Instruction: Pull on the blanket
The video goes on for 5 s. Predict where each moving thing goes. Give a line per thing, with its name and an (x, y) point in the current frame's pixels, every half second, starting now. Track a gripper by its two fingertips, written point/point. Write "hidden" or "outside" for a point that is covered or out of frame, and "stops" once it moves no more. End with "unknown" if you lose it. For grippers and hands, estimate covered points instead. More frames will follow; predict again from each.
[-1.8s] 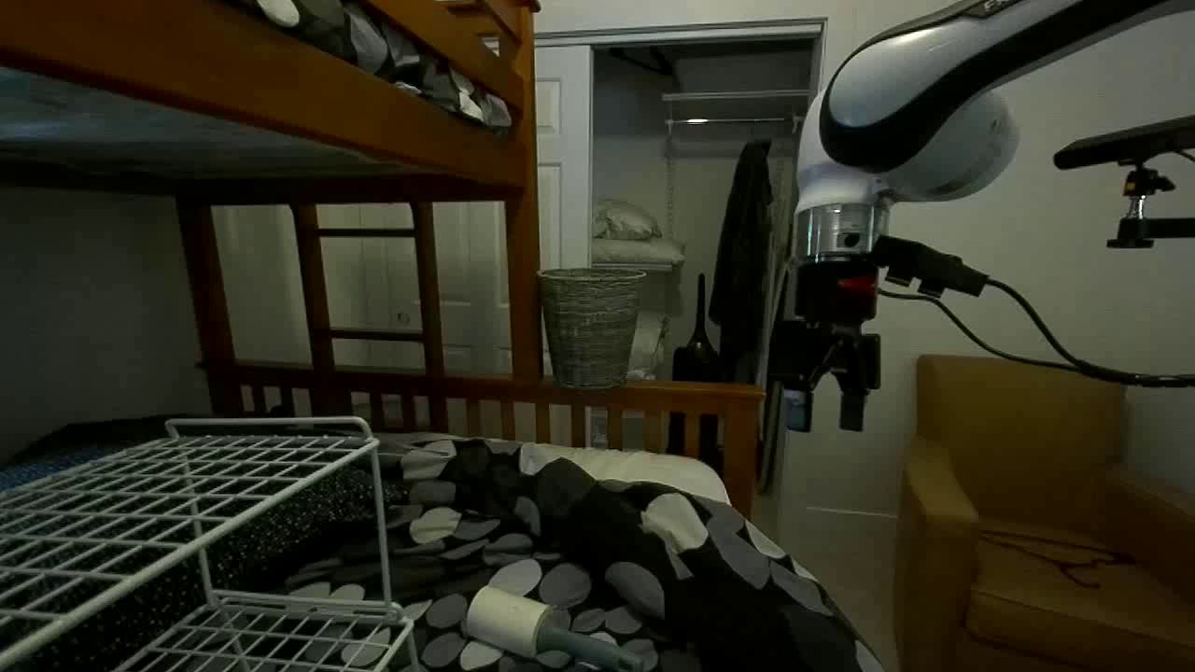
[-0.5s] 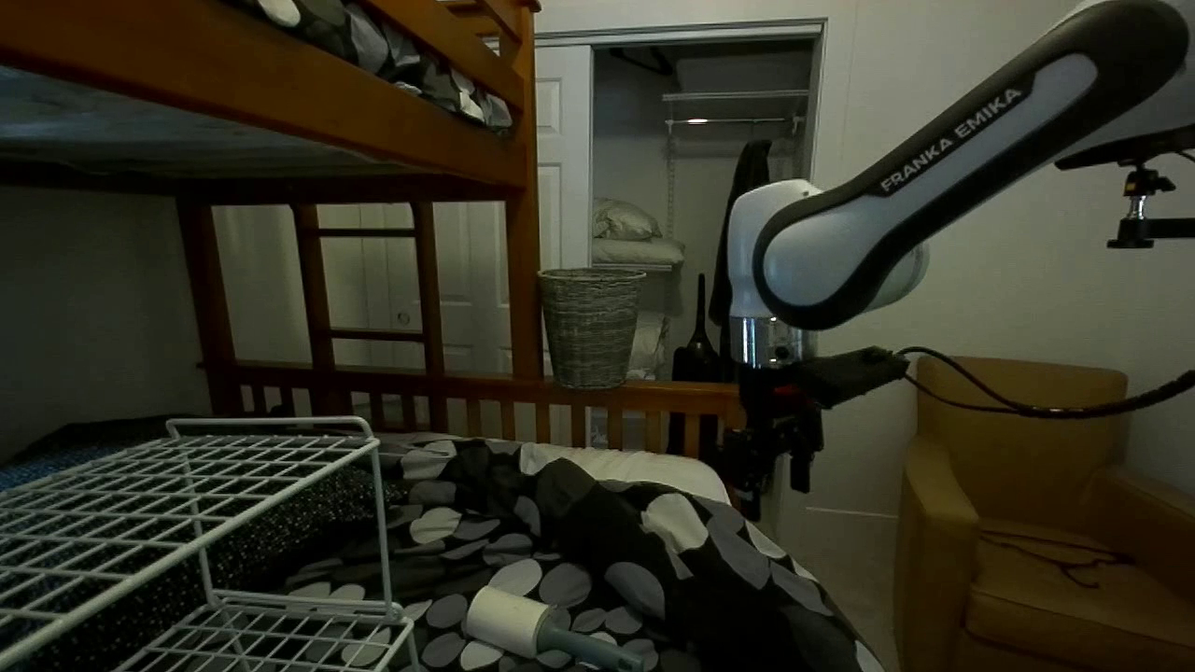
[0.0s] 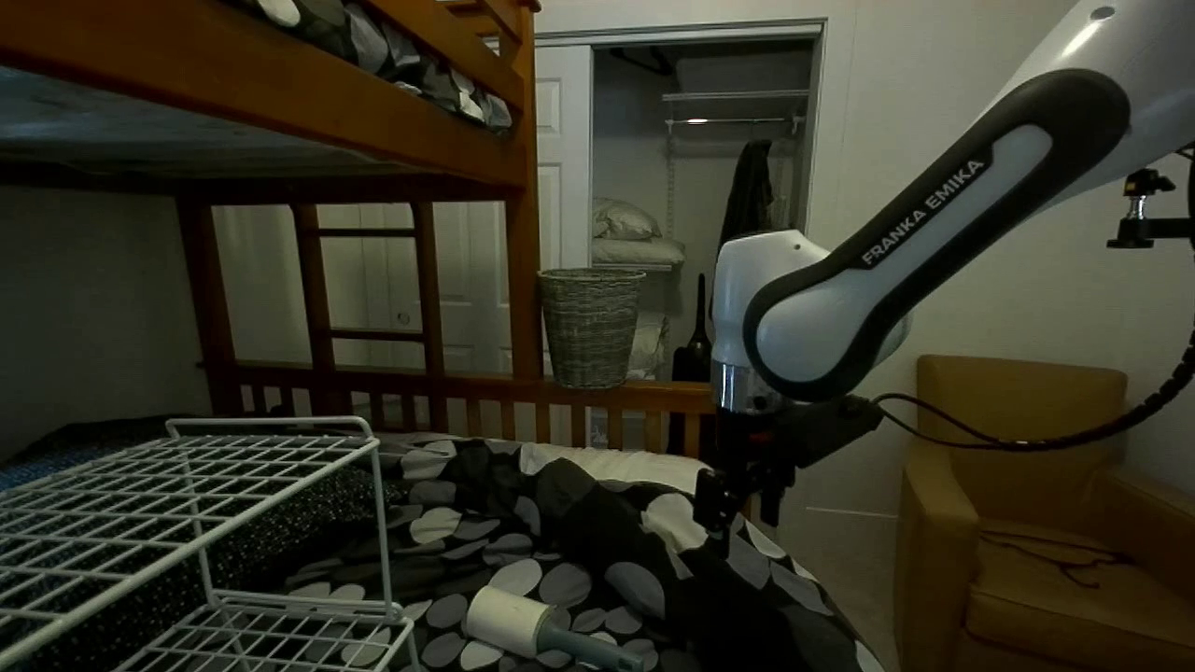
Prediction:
black blanket with grey and white ovals: (519, 566) (519, 566) (519, 566) (519, 566) (519, 566) (519, 566) (519, 566) (524, 563) (530, 559) (537, 557) (547, 553)
gripper: (767, 522)/(722, 552) (755, 515)/(711, 545) (742, 514)/(700, 546) (740, 540)/(700, 577) (727, 564)/(688, 607) (714, 594)/(684, 632) (708, 608)/(701, 620) (732, 558)/(730, 561) (773, 506)/(771, 508) (775, 502)/(773, 505) (796, 460)/(793, 462)

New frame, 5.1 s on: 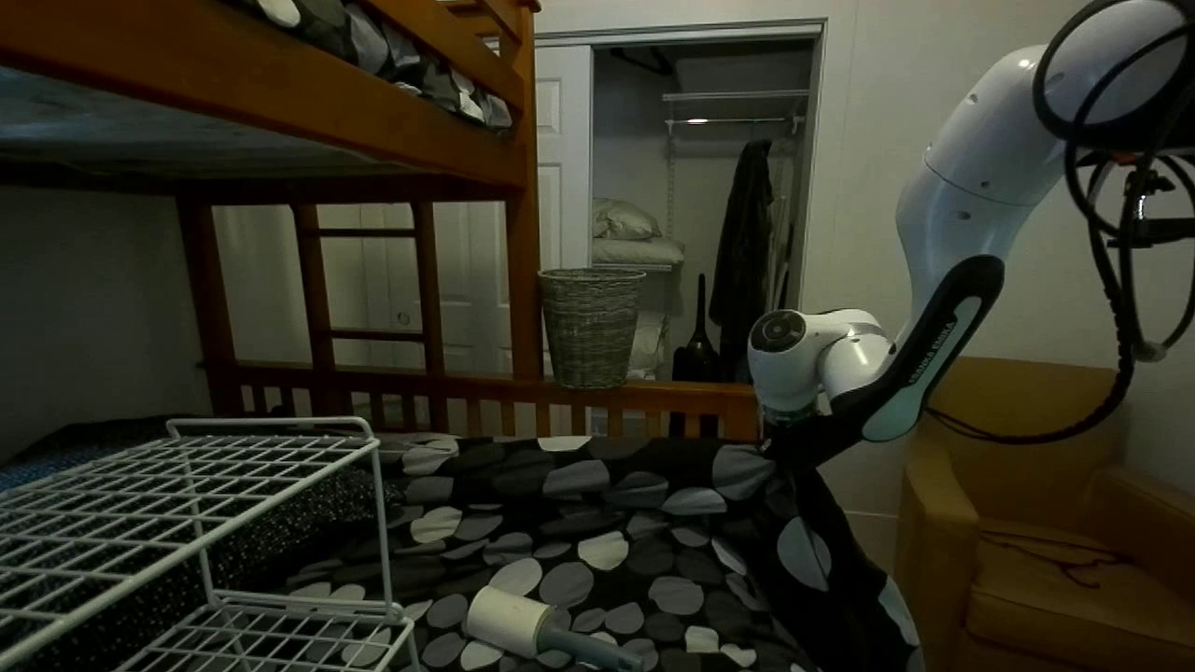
black blanket with grey and white ovals: (549, 553) (552, 551) (554, 548) (553, 545) (545, 546) (539, 546) (532, 548) stops
gripper: (796, 458)/(793, 459) (788, 455)/(786, 456) (785, 442)/(782, 443) (775, 431)/(772, 431) (770, 435)/(768, 436) (766, 434)/(763, 434) (760, 439)/(758, 439) (746, 443)/(743, 443) (741, 442)/(736, 441) (748, 431)/(722, 429) (754, 420)/(718, 423)

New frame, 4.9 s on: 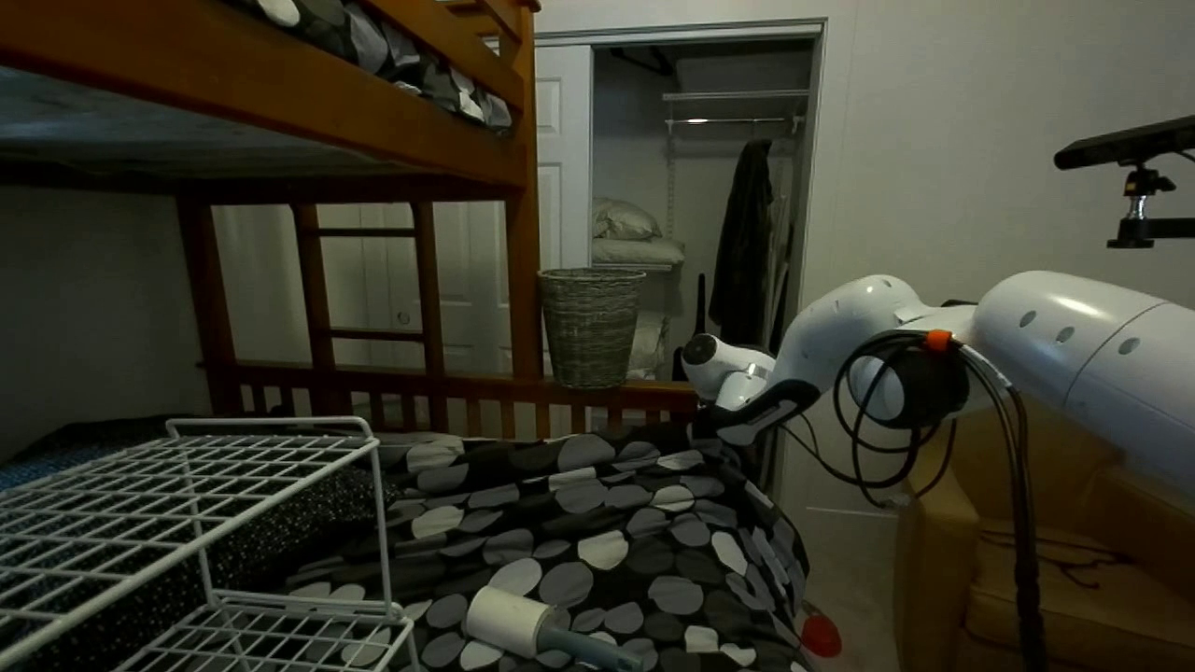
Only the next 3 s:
gripper: (754, 421)/(718, 423) (754, 412)/(717, 418) (770, 405)/(732, 415) (778, 380)/(738, 390) (783, 370)/(740, 381) (791, 366)/(746, 377) (792, 366)/(747, 377)

